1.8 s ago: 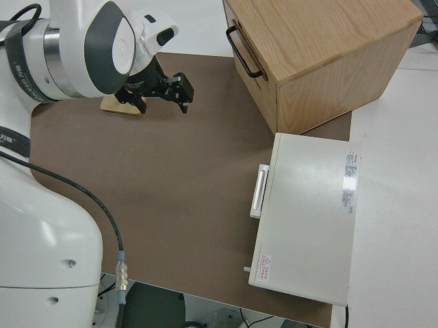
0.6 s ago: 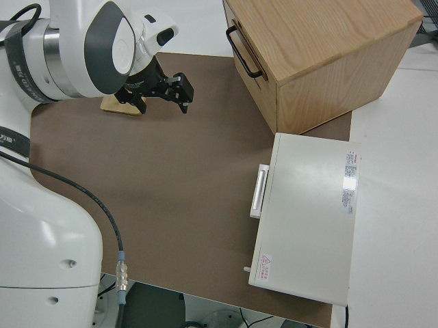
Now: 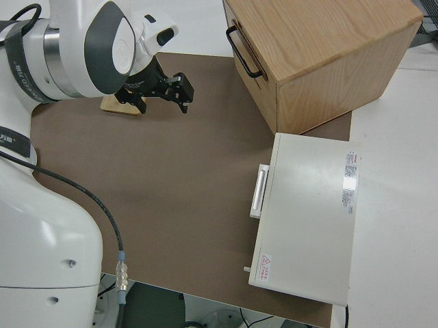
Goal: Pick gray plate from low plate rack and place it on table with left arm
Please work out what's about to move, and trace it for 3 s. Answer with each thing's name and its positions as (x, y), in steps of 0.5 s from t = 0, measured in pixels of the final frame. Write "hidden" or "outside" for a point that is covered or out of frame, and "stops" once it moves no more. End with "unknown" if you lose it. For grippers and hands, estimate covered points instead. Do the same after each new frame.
gray plate: (14, 159) (19, 162) (23, 165) stops

